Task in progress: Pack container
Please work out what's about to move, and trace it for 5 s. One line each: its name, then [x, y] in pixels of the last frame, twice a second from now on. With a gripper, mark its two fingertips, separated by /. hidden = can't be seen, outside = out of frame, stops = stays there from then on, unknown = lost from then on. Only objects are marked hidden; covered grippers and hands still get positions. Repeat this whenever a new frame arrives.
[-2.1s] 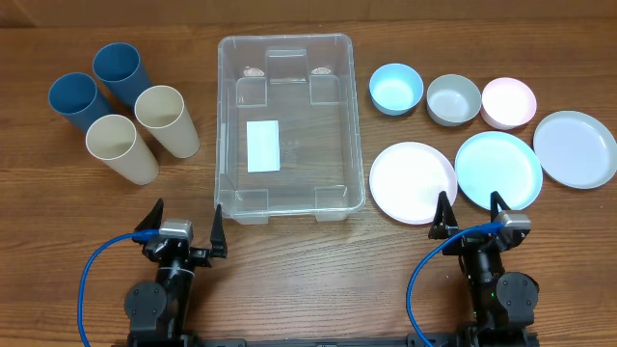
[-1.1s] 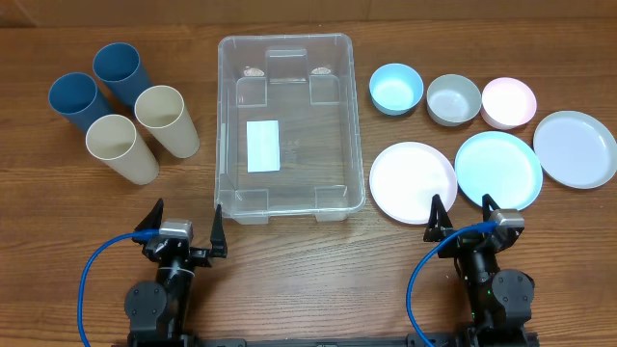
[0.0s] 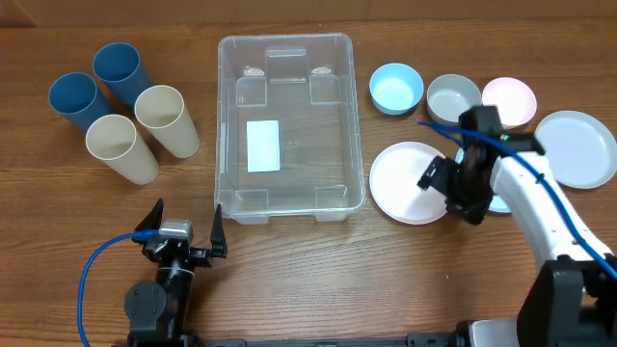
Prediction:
pale pink plate: [413, 182] [410, 181] [408, 141] [405, 91] [315, 128] [300, 158] [289, 166] [280, 167] stops
robot's right gripper: [424, 190]/[459, 213] [434, 211]/[441, 218] [443, 209]/[443, 209] [474, 115]/[474, 115] [343, 128]/[343, 128] [345, 147]/[345, 147] [328, 153]/[328, 153] [317, 148]/[317, 148] [306, 161]/[327, 151] [360, 97]/[403, 100] [502, 152]/[529, 183]

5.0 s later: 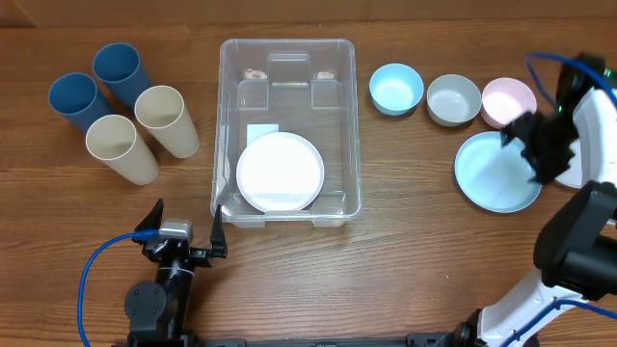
light blue plate: [498, 171] [497, 170] [476, 170] [443, 154] [429, 114] [316, 136] [285, 158] [281, 172] stops
robot's right gripper: [502, 152]/[529, 183] [499, 204]/[509, 220] [499, 210]/[499, 210] [471, 198]/[471, 198] [491, 144]/[491, 144] [351, 133]/[351, 133] [329, 161]/[329, 161] [314, 155]/[335, 151] [585, 96]/[605, 123] [601, 158]/[610, 184] [574, 185]/[578, 198]

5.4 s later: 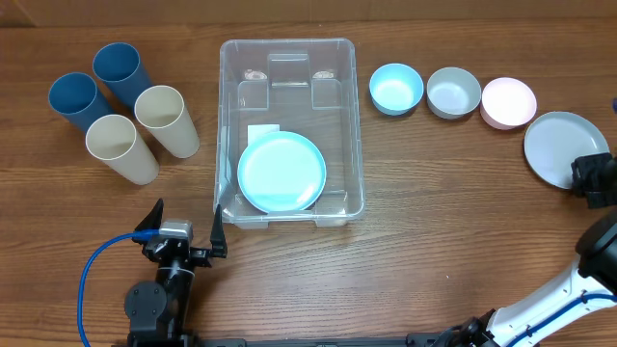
grey plate: [567, 149] [510, 67] [361, 101] [278, 153] [280, 164] [281, 171] stops
light blue bowl: [396, 89] [396, 89] [396, 89] [396, 89] [396, 89] [396, 89] [393, 91] [385, 96] [383, 77] [334, 79] [314, 90]
robot's right gripper: [575, 191]/[575, 191] outside [368, 117]/[368, 117] [327, 160]/[327, 160] [327, 173]/[334, 172] [417, 47]/[448, 60] [399, 91]/[418, 108] [402, 116]/[402, 116] [434, 65]/[435, 65] [355, 66]/[355, 66] [342, 86]/[342, 86]

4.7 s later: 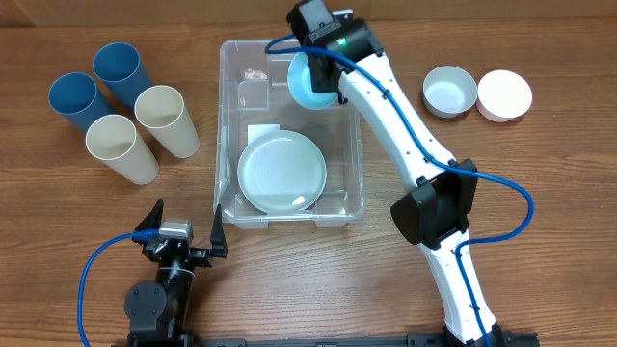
light blue bowl: [314, 80] [313, 96] stops
grey bowl: [449, 92] [449, 92] [449, 92] [449, 92] [444, 95] [439, 98] [440, 71] [337, 62] [314, 82] [317, 97] [317, 97]
robot's right gripper: [347, 76]/[347, 76] [341, 88]/[342, 88] [333, 94]/[349, 89] [432, 31]/[455, 42] [461, 97]/[475, 109] [453, 119]/[454, 121] [463, 90]/[463, 90] [352, 68]/[352, 68] [334, 84]/[346, 84] [328, 68]/[359, 68] [523, 66]/[542, 93]

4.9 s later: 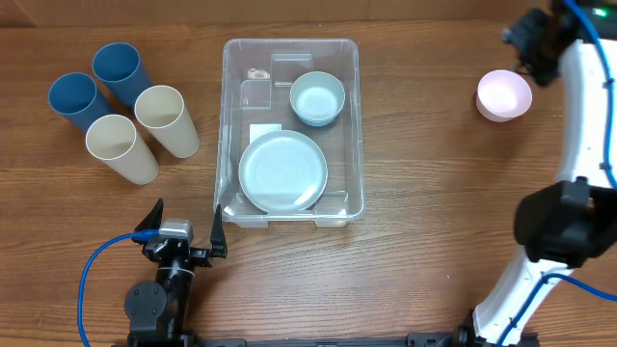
pink bowl: [504, 95] [504, 95] [494, 93] [463, 51] [324, 66] [320, 89] [322, 94] stops
robot's right gripper: [512, 46]/[535, 73] [506, 105]/[522, 128] [504, 130]/[504, 130] [496, 44]/[496, 44] [351, 78]/[352, 78] [346, 81]/[346, 81] [320, 88]/[348, 89] [324, 63]/[365, 65] [526, 30]/[568, 68] [577, 39]/[615, 82] [576, 39]/[614, 82]

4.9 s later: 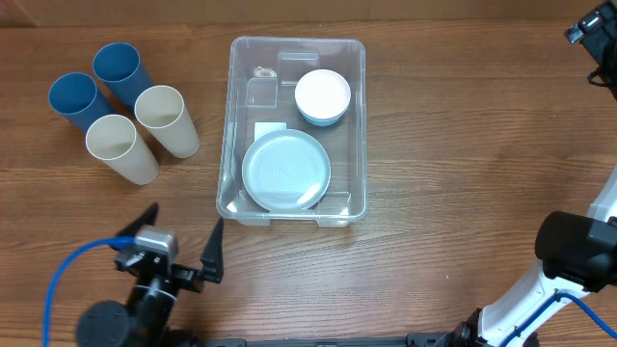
cream cup: [168, 121] [168, 121] [168, 122] [168, 122] [165, 114] [150, 52] hidden [258, 63] [260, 66] [263, 70] [264, 73]
robot's left gripper: [159, 204]/[219, 217] [162, 101]/[218, 109] [158, 112]/[209, 110] [185, 114]/[192, 114] [182, 101]/[182, 101] [189, 35]/[189, 35] [286, 59]/[286, 59] [275, 63]/[275, 63] [279, 58]/[279, 58] [272, 65]/[282, 66] [265, 45]/[281, 48]

